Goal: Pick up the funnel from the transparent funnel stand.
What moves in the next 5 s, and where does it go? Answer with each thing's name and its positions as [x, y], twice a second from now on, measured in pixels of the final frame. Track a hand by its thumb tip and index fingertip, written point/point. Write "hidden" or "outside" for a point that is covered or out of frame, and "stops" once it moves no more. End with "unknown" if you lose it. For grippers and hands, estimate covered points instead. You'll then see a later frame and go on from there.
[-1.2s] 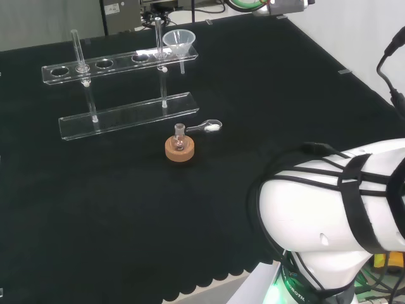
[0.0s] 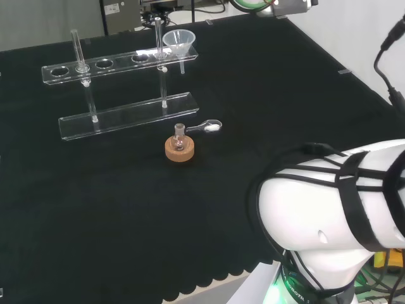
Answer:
robot hand: outside outside outside [207, 7]/[206, 0] [199, 12]/[197, 1] [188, 23]/[186, 7] [176, 36]/[177, 14] [170, 46]/[172, 20] [171, 49]/[171, 23] [171, 53]/[171, 26] [173, 55]/[171, 28]

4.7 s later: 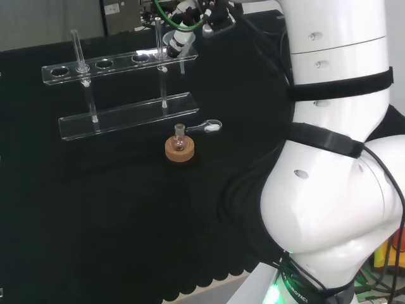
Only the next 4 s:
translucent plastic funnel: [180, 46] [180, 46] [180, 46] [180, 46] [180, 48] [181, 48] [182, 41] [185, 31] [189, 20]
robot hand: [171, 54]/[171, 27] [173, 56]/[171, 28] [176, 58]/[172, 31] [178, 59]/[174, 34] [179, 58]/[175, 35] [180, 56]/[176, 34] [180, 50]/[178, 28] [183, 39]/[180, 18] [186, 29]/[182, 8]

